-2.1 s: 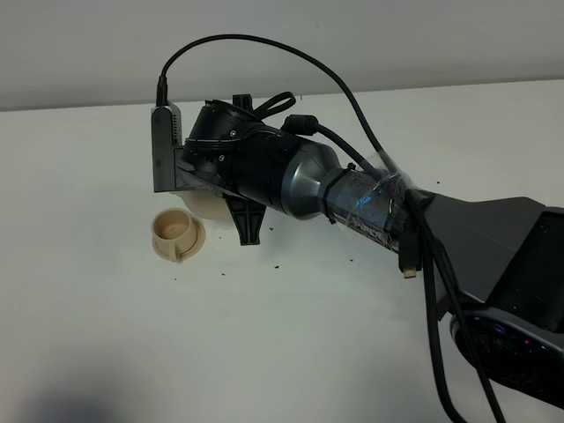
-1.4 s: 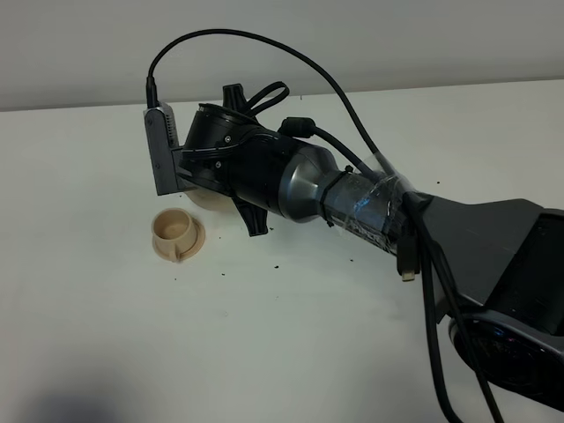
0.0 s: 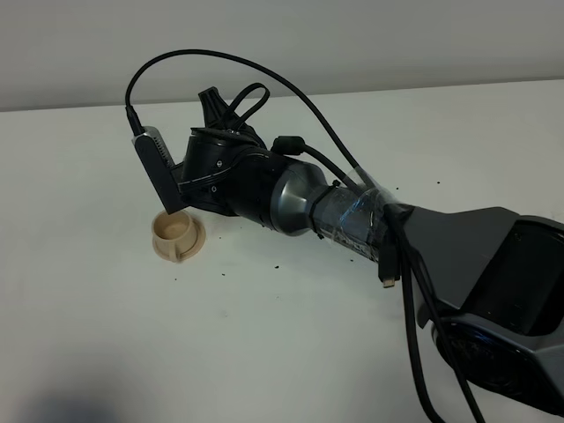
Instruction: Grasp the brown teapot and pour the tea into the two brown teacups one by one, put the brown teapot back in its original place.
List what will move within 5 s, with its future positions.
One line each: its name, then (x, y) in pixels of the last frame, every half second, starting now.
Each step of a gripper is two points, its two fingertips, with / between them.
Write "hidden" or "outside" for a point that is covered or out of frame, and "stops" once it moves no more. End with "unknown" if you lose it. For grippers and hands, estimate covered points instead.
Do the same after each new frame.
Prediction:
black robot gripper: (244, 162)/(238, 151) (242, 160)/(235, 149) (239, 159)/(231, 148) (236, 154)/(227, 143) (233, 149)/(224, 138) (228, 146)/(219, 136) (224, 141)/(214, 132) (224, 139)/(214, 129) (225, 139)/(215, 130) (228, 142)/(218, 133) (232, 143)/(221, 135)

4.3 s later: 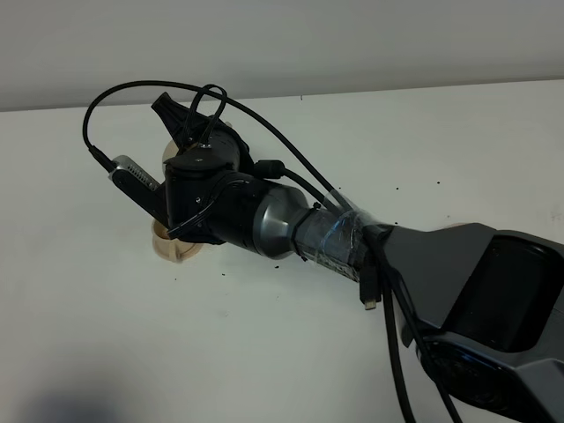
brown teapot: (196, 160) (200, 166) (204, 161) (203, 161) (201, 157) (196, 153) (190, 152) (190, 152) (193, 151) stops
black robot gripper: (227, 140)/(216, 131) (231, 144)/(220, 136) (234, 139)/(223, 131) (233, 139)/(222, 131) (229, 134)/(218, 126) (224, 128)/(213, 121) (219, 125)/(207, 118) (219, 125)/(208, 117) (222, 124)/(211, 117) stops

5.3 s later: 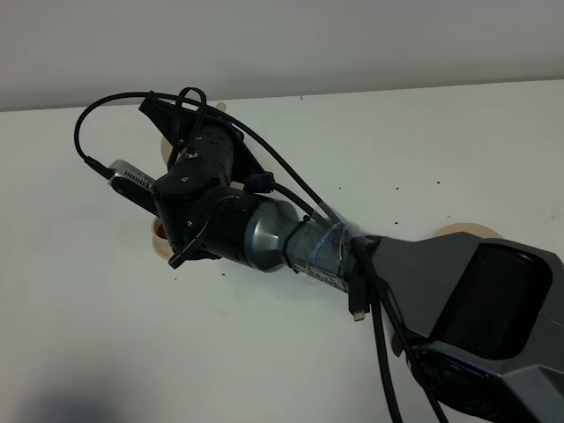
brown teapot: (194, 149) (194, 148) (194, 147) (192, 148) (196, 151) (194, 152) (192, 154) (195, 159) (198, 162) (199, 162) (207, 208)
black robot gripper: (223, 122)/(211, 115) (223, 121)/(211, 114) (223, 120)/(211, 113) (221, 121)/(210, 114) (225, 124)/(214, 116) (224, 125)/(212, 118) (222, 127)/(211, 120) (225, 132)/(214, 125) (230, 138)/(218, 131) (236, 144)/(225, 135) (251, 208)/(244, 196)

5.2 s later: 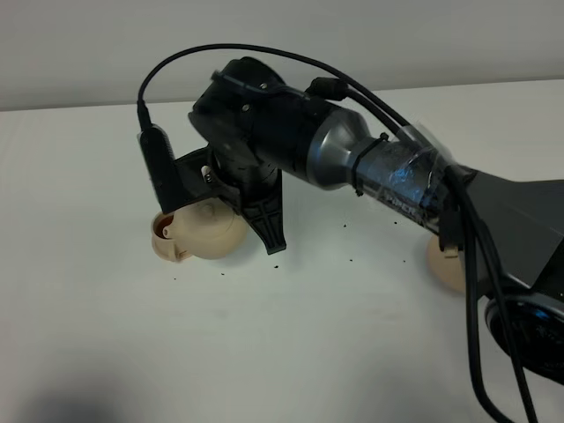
brown teapot: (211, 226) (225, 230) (240, 233) (273, 203) (380, 169) (457, 216) (465, 229) (473, 242) (478, 250) stops
black robot gripper: (256, 234)/(252, 220) (268, 238)/(266, 225) (280, 243)/(280, 230) (312, 216)/(315, 203) (418, 189)/(423, 178) (492, 239)/(501, 229) (498, 254)/(507, 243) (505, 269)/(513, 258) (508, 279)/(517, 267) (507, 281)/(517, 269) (507, 266)/(522, 250)

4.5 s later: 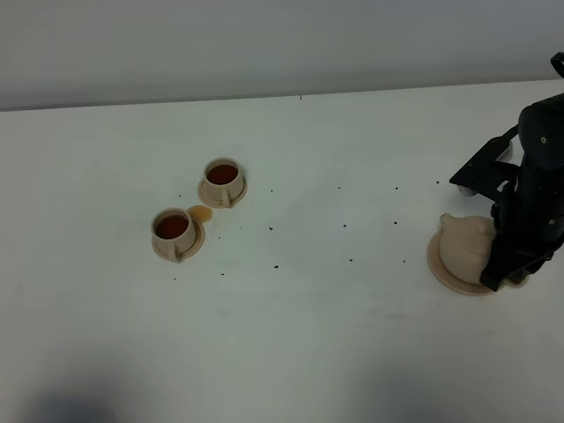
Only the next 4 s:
black robot gripper: (507, 281)/(517, 269) (507, 266)/(522, 250) outside outside outside outside outside outside outside

